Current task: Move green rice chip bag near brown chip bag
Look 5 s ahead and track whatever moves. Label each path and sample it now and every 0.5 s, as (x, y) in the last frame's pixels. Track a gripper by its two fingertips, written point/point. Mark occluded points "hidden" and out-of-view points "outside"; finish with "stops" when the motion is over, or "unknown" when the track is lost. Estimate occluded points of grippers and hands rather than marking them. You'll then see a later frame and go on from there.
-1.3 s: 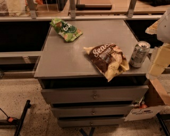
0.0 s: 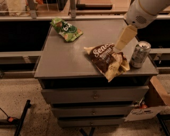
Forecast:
robot gripper: (116, 51)/(124, 17) (97, 38)/(108, 14) (76, 34)/(89, 13) (70, 34)/(84, 14) (64, 34)/(79, 15) (59, 34)/(74, 16) (56, 34)/(70, 18) (55, 34)/(69, 19) (57, 36)/(67, 22) (61, 34)/(66, 26) (61, 33)/(65, 27)

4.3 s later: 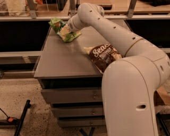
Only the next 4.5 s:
green rice chip bag: (65, 30) (63, 30) (64, 30) (66, 26) (70, 23) (76, 21) (82, 21) (87, 20) (94, 29) (99, 37)
robot gripper: (61, 34)/(66, 26) (61, 33)/(65, 27) (62, 32)/(66, 26) (65, 26)/(68, 21) (70, 22)/(72, 17) (76, 19)/(78, 14) (83, 18)/(85, 14) (89, 17)/(90, 13) (89, 22)/(98, 9) (87, 27)/(103, 5)

